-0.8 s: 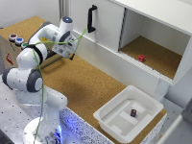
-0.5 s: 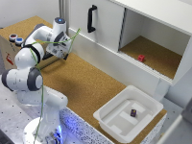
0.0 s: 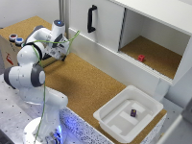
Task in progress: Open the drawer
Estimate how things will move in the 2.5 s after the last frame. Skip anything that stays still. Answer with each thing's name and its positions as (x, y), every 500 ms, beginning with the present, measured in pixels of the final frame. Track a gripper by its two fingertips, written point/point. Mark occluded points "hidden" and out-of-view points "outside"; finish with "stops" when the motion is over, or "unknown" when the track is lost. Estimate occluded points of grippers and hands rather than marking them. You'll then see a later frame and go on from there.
gripper: (61, 54)/(51, 49) (60, 54)/(50, 49) (59, 54)/(50, 49) (59, 55)/(50, 49) (58, 56)/(50, 51) (57, 57)/(49, 51)

